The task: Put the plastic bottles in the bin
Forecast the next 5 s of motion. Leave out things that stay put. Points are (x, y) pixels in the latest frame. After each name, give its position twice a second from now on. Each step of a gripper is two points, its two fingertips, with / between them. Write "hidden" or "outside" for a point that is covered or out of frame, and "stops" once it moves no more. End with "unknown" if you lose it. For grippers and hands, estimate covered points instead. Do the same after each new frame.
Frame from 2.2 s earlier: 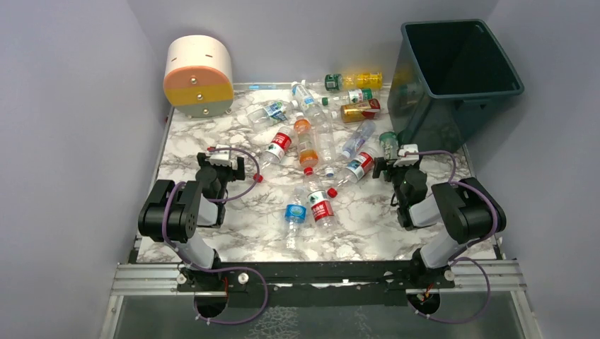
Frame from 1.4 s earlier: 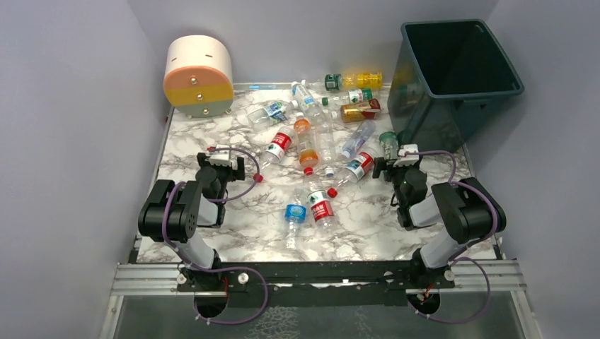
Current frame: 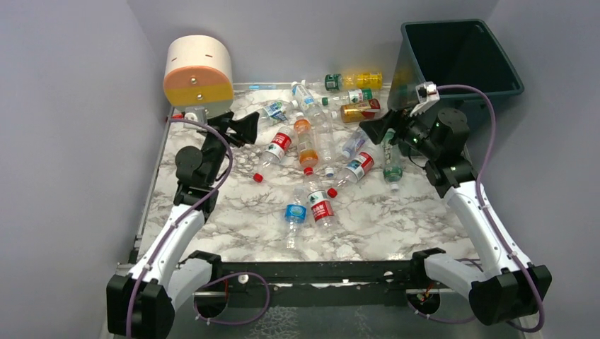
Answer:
clear bottle with red label and red cap: (356, 169) (356, 169) (356, 169) (356, 169) (356, 169) (356, 169) (357, 166) (357, 163) (357, 159) (355, 144) (355, 139)
left gripper: (232, 112)/(259, 113) (231, 101)/(263, 110) (256, 97)/(283, 115) (282, 107)/(302, 132) (287, 111)/(306, 138) (317, 114)/(330, 143) (342, 145)/(355, 167) (347, 158)/(360, 173) (344, 160)/(355, 172) (336, 151)/(344, 171) (335, 146)/(346, 169)
right gripper: (359, 124)/(391, 111) (355, 136)/(386, 110) (366, 133)/(382, 104) (374, 154)/(379, 122) (374, 162)/(378, 133) (376, 162)/(380, 132) (378, 154)/(386, 121) (377, 152)/(385, 119) (373, 151)/(383, 118) (356, 135)/(380, 106) (351, 130)/(378, 106)

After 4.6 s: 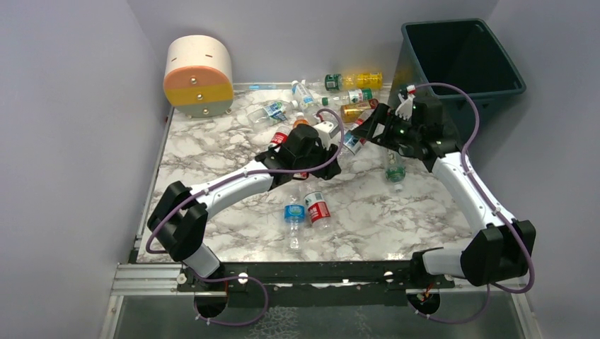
clear bottle with red label and red cap: (354, 140) (356, 139) (359, 129) (382, 78) (418, 41) (447, 33) hidden hidden hidden hidden hidden
left gripper: (334, 150)/(341, 170) (336, 144)/(347, 169) (338, 144)/(350, 172) (326, 134)/(343, 161) (317, 131)/(336, 157) (317, 136)/(334, 163) (316, 138)/(331, 165) (316, 140)/(329, 168) (305, 152)/(315, 183) (296, 172)/(301, 206) (300, 189)/(301, 223)
right gripper: (352, 132)/(380, 104) (351, 130)/(378, 107) (353, 121)/(379, 101) (373, 75)/(399, 57) (411, 42)/(432, 20) (439, 35)/(459, 6) (435, 39)/(459, 8) (430, 44)/(459, 11) (369, 89)/(391, 57) (323, 129)/(338, 99) (322, 140)/(336, 109)

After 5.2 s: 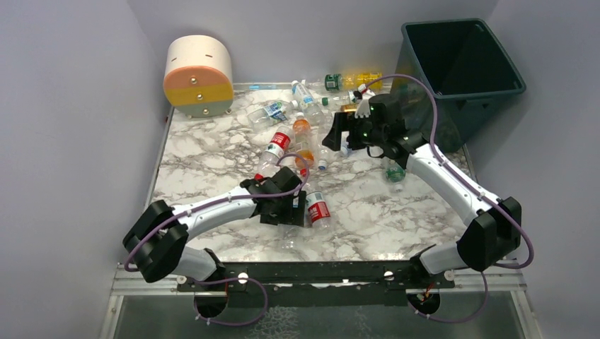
clear bottle with blue label: (295, 218) (292, 217) (303, 189) (306, 169) (311, 162) (313, 155) (311, 147) (312, 135) (366, 70) (417, 34) (456, 34)
left gripper: (304, 192)/(303, 226) (299, 203)/(299, 226) (305, 171)/(310, 197) (303, 156)/(313, 181) (306, 149)/(317, 173) (310, 146)/(321, 171) (309, 142)/(322, 169) (307, 139)/(323, 167) (299, 141)/(317, 167) (297, 148)/(314, 174) (300, 150)/(318, 175)
right gripper: (322, 143)/(336, 112) (321, 148)/(335, 117) (316, 147)/(334, 115) (310, 137)/(339, 104) (306, 138)/(336, 105) (304, 137)/(329, 107) (302, 130)/(327, 104) (304, 118)/(328, 97) (366, 50)/(388, 37) (419, 30)/(433, 8) (452, 27)/(471, 6)

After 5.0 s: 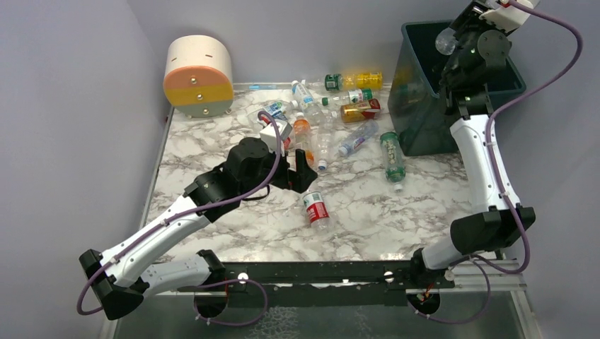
clear bottle with blue label: (457, 34) (443, 79) hidden hidden hidden hidden hidden hidden hidden hidden hidden
clear bottle with red label and red cap: (316, 204) (316, 204) (316, 204) (315, 204) (313, 204) (311, 203) (309, 183) (310, 152) (313, 147) stops
left gripper: (300, 150)/(318, 175) (308, 152)/(321, 180) (315, 156)/(322, 188) (317, 167)/(323, 200) (318, 177)/(325, 209) (319, 188)/(325, 218) (312, 180)/(320, 205) (308, 157)/(319, 180) (310, 154)/(321, 176) (314, 153)/(324, 174) (315, 152)/(325, 175)
right gripper: (452, 27)/(472, 6) (448, 33)/(470, 7) (433, 27)/(445, 3) (393, 53)/(401, 27) (359, 94)/(373, 65) (332, 128)/(350, 98) (329, 131)/(351, 99) (327, 126)/(357, 93) (321, 128)/(353, 94) (309, 140)/(329, 105) (309, 140)/(328, 107)

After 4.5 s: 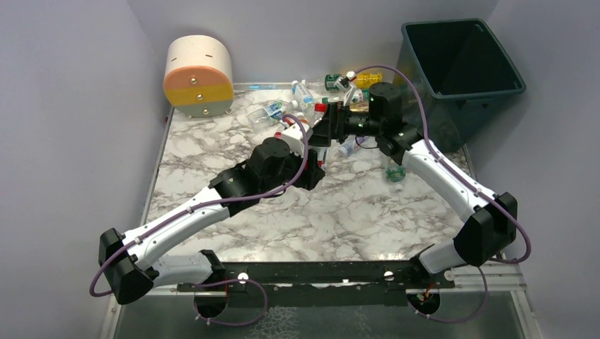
clear bottle with red label and red cap: (317, 146) (317, 146) (317, 146) (317, 146) (314, 123) (378, 64) (430, 41) (463, 39) (444, 82) (435, 81) hidden
left gripper: (314, 153)/(324, 174) (315, 152)/(325, 175) (316, 151)/(326, 175) (319, 152)/(329, 177) (302, 149)/(320, 170) (297, 148)/(316, 169) (302, 152)/(319, 173) (309, 154)/(323, 177) (311, 154)/(324, 177) (309, 146)/(314, 175) (293, 134)/(294, 167)
right gripper: (308, 140)/(329, 105) (309, 140)/(328, 107) (309, 140)/(327, 110) (309, 140)/(326, 111) (299, 113)/(326, 90) (367, 48)/(398, 31) (426, 23)/(455, 9) (454, 35)/(481, 6) (442, 37)/(468, 3) (400, 44)/(428, 14) (346, 73)/(374, 47)

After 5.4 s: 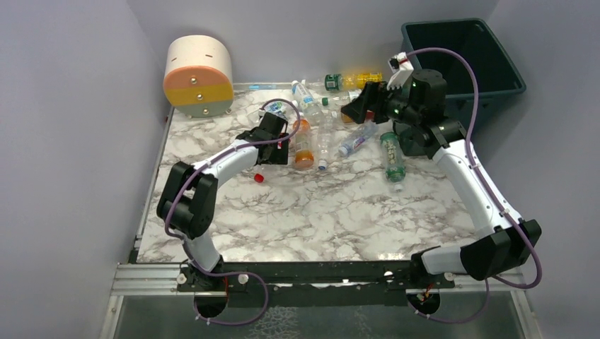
clear bottle with red label and red cap: (277, 151) (276, 152) (275, 153) (275, 143) (275, 140) (280, 142) (292, 143) (303, 145) (315, 144) (324, 149) (326, 151)
left gripper: (286, 133)/(287, 164) (287, 140)/(287, 166) (284, 142)/(283, 166) (275, 136)/(281, 160) (270, 133)/(282, 158) (271, 132)/(287, 160) (280, 133)/(298, 161) (290, 133)/(309, 162) (295, 131)/(319, 162) (304, 133)/(330, 166) (309, 132)/(335, 168)
right gripper: (341, 110)/(368, 82) (342, 125)/(367, 98) (341, 130)/(367, 103) (348, 140)/(375, 112) (350, 154)/(377, 124) (341, 164)/(368, 133) (338, 154)/(369, 125) (334, 143)/(371, 116) (329, 140)/(363, 111) (321, 137)/(356, 108) (320, 137)/(353, 110)

